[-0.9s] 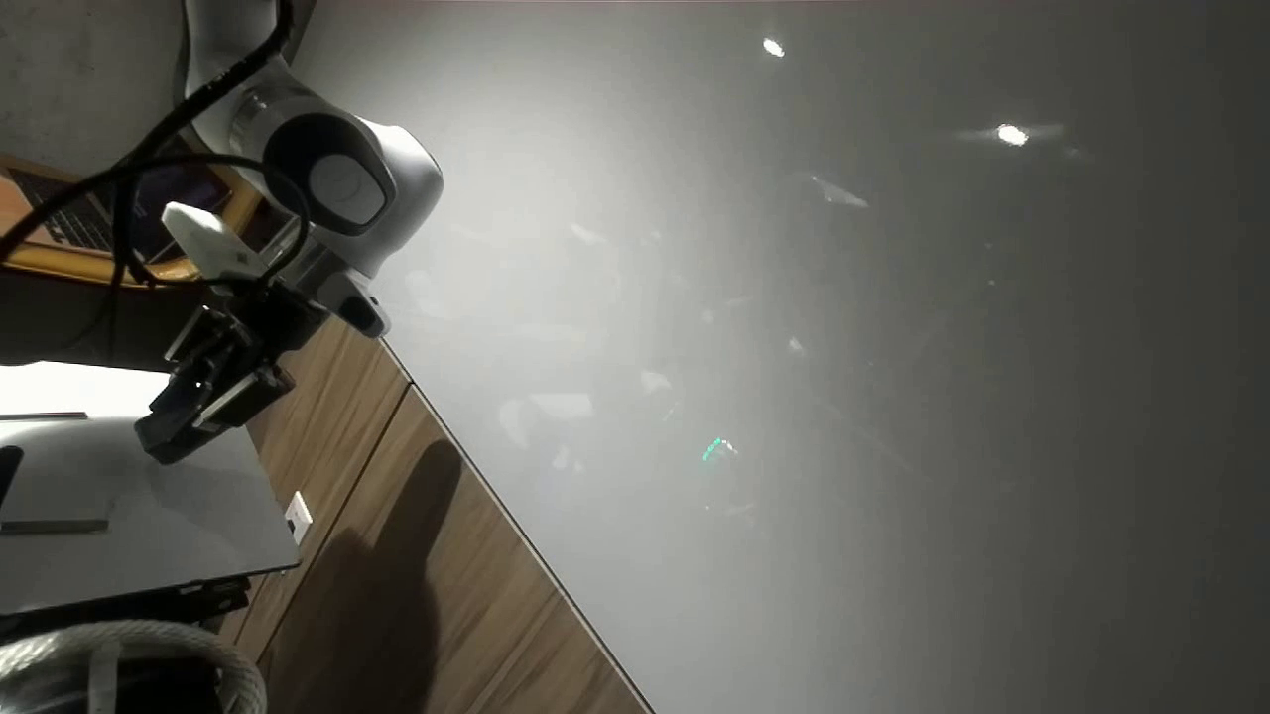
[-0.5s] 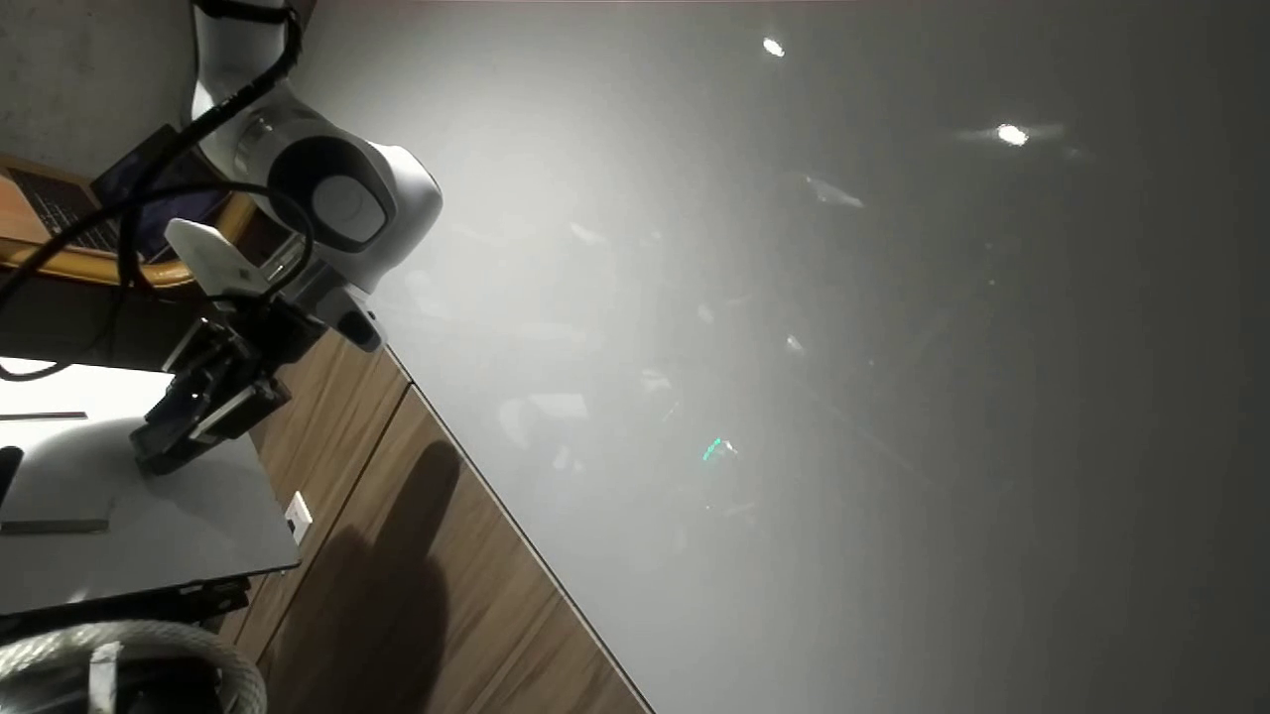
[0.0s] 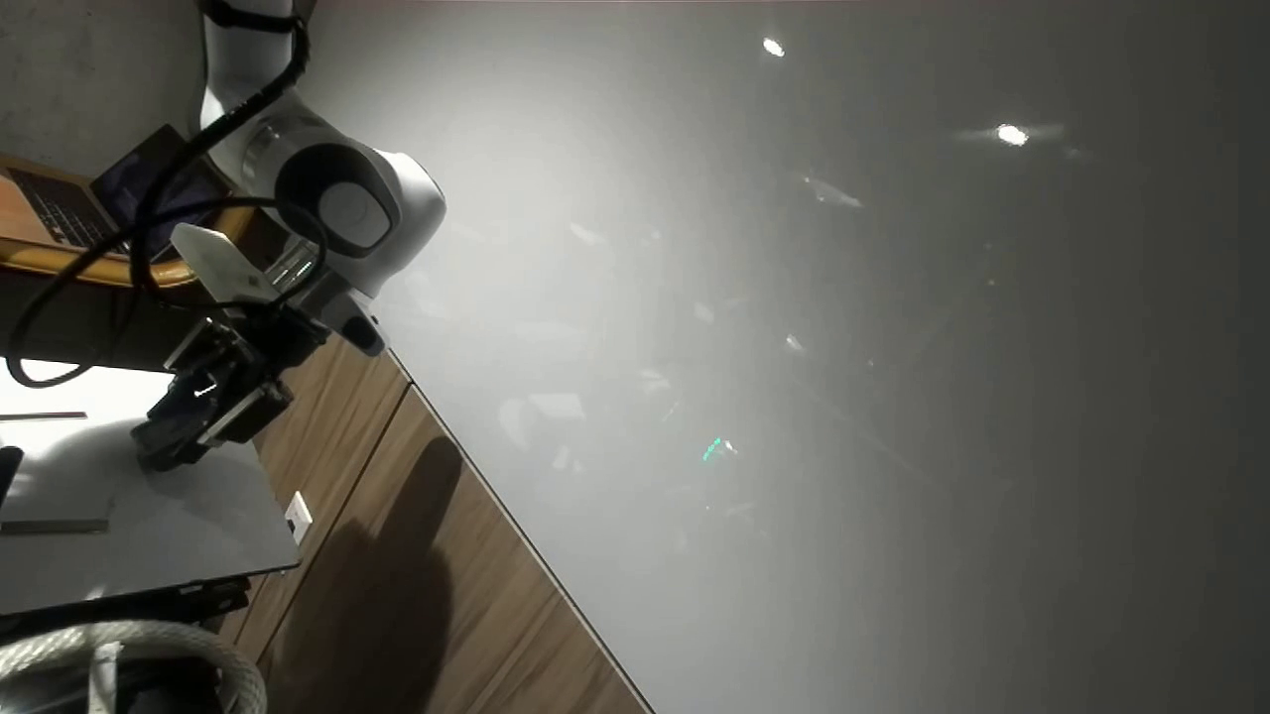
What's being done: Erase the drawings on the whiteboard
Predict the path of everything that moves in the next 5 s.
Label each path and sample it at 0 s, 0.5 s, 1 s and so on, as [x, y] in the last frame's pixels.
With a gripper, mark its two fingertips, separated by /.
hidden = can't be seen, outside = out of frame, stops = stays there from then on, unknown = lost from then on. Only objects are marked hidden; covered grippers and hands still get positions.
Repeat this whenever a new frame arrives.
black whiteboard eraser: [202, 420] [225, 441] stops
gripper: [182, 461]/[159, 424] [185, 471]/[157, 425] [196, 465]/[163, 421] [190, 456]/[155, 418] [204, 464]/[163, 426] [199, 457]/[158, 420] [201, 449]/[151, 407] [296, 387]/[239, 356] [348, 243]/[290, 213] [359, 215]/[299, 184] [358, 215]/[299, 185]

